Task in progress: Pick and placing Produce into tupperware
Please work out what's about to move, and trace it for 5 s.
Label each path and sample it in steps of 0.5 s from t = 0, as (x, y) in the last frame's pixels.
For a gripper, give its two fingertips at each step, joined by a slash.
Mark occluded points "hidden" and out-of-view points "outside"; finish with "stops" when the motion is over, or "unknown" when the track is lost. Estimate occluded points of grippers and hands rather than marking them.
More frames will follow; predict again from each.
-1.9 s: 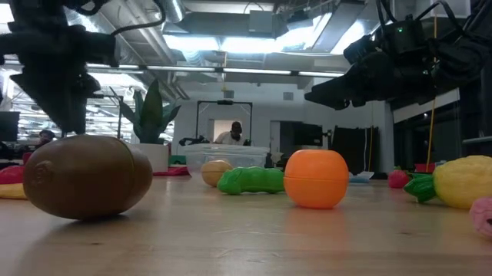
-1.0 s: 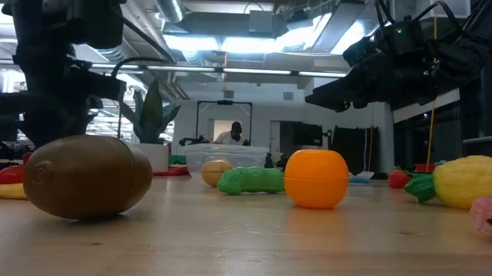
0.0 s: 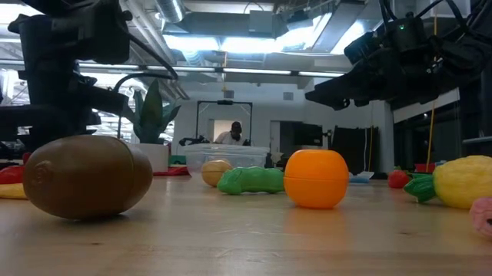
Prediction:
robot's left gripper: (66, 185)/(56, 191) (63, 186)/(59, 190) (91, 162)/(88, 163) (158, 106)/(157, 105) (196, 75)/(196, 72) (192, 74)/(192, 71) (195, 78)/(196, 76) (213, 93)/(215, 92) (225, 105)/(228, 104) (231, 116)/(234, 115) (232, 124)/(234, 124)
robot's right gripper: (314, 90)/(305, 97) (314, 90)/(305, 97) (315, 91)/(306, 98) (315, 91)/(306, 98) (315, 91)/(306, 97) (314, 83)/(304, 90) (304, 100)/(311, 105) (304, 99)/(310, 104) (304, 100)/(309, 105) (305, 102)/(310, 107) (305, 105)/(310, 109)

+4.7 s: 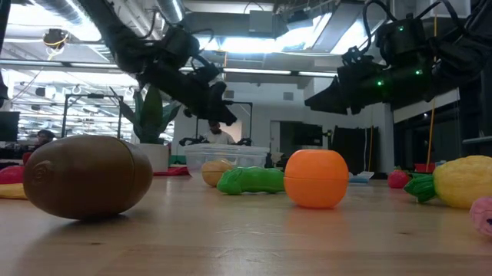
robot's left gripper: (232, 122)/(235, 121) (229, 125)/(231, 124) (226, 126)/(229, 125) (225, 149)/(227, 149) (222, 154)/(224, 154) (222, 161)/(225, 162) (228, 145)/(233, 146) (240, 99)/(243, 98) (225, 83)/(226, 81) (216, 76)/(216, 73) (216, 74)/(216, 71)
robot's right gripper: (305, 104)/(310, 108) (305, 105)/(310, 109) (305, 105)/(310, 109) (305, 106)/(310, 110) (305, 106)/(310, 110) (306, 107)/(310, 110) (306, 107)/(310, 110) (306, 86)/(309, 91) (337, 73)/(337, 81) (361, 90)/(357, 102) (368, 103)/(363, 113)

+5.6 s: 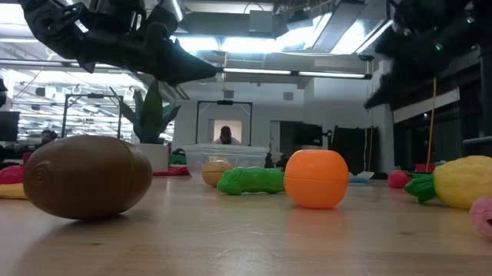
red toy strawberry: (398, 179) (398, 179) (398, 179) (398, 179) (398, 179) (396, 179) (389, 179) (385, 179) (384, 179) (376, 178) (357, 161)
robot's right gripper: (369, 101)/(366, 106) (376, 79)/(375, 89) (409, 121)/(404, 126) (413, 142)/(408, 142) (408, 157)/(404, 155) (412, 164)/(405, 162) (411, 178)/(402, 174) (400, 180)/(390, 176) (398, 179)/(392, 177) (395, 178)/(395, 178) (374, 174)/(374, 174)

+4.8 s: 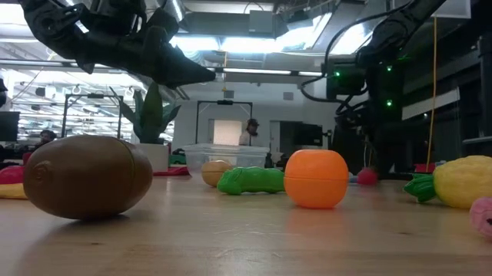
red toy strawberry: (367, 176) (341, 139) (320, 74) (323, 61) (316, 65) (300, 67) (274, 62) (252, 58) (244, 57) (241, 56) (241, 54)
robot's left gripper: (215, 77)/(215, 77) (215, 78)/(215, 77) (215, 80)/(214, 79) (215, 80)/(215, 79) (215, 79)/(215, 79) (216, 74)/(217, 70) (220, 58)/(222, 51) (234, 62)/(237, 55) (241, 61)/(243, 53) (250, 61)/(252, 53) (250, 63)/(252, 58)
robot's right gripper: (380, 178)/(380, 178) (354, 144)/(354, 144) (323, 89)/(323, 89) (322, 72)/(322, 72) (315, 88)/(315, 88) (301, 89)/(301, 89) (273, 81)/(273, 81) (247, 78)/(247, 78) (240, 73)/(240, 73) stops

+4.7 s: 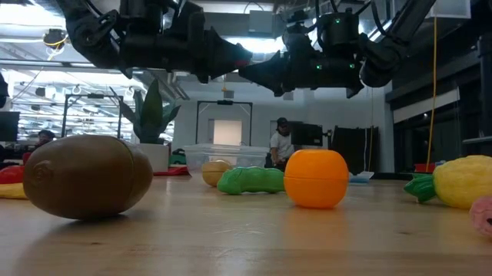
red toy strawberry: (241, 56) (241, 53) (241, 50) (239, 46) (235, 46) (232, 51) (226, 58) (225, 74) (223, 84) (221, 90) (221, 107)
robot's left gripper: (250, 63)/(252, 56) (250, 63)/(252, 58) (250, 62)/(251, 57) (248, 56)/(249, 53) (244, 54)/(245, 51) (241, 62)/(242, 60) (232, 69)/(234, 67) (228, 89)/(231, 88) (223, 96)/(226, 95) (218, 102)/(221, 101) (219, 119)/(222, 119)
robot's right gripper: (240, 73)/(240, 73) (241, 72)/(241, 72) (241, 70)/(240, 73) (247, 77)/(247, 85) (276, 71)/(274, 78) (311, 74)/(307, 81) (315, 79)/(312, 87) stops

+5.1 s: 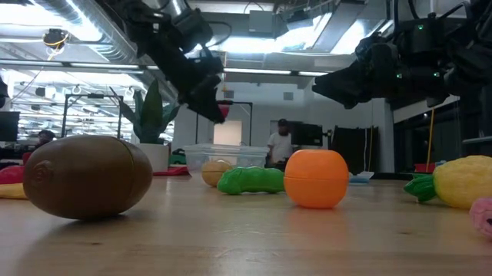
red toy strawberry: (221, 111) (225, 128) (231, 134) hidden hidden hidden hidden hidden hidden hidden hidden
robot's left gripper: (219, 123)/(222, 123) (220, 140)/(223, 140) (229, 143)/(232, 144) (224, 143)/(228, 146) (224, 129)/(228, 132) (222, 101)/(227, 100) (210, 69)/(207, 63) (202, 61)/(195, 53) (202, 78)/(202, 69) (209, 69)/(211, 59) (210, 88)/(219, 79)
robot's right gripper: (314, 82)/(311, 89) (314, 83)/(311, 91) (315, 86)/(312, 92) (315, 86)/(312, 92) (314, 86)/(312, 92) (314, 85)/(312, 91) (314, 85)/(311, 91) (314, 85)/(311, 91) (314, 86)/(312, 92) (315, 89)/(312, 95) (315, 93)/(312, 99)

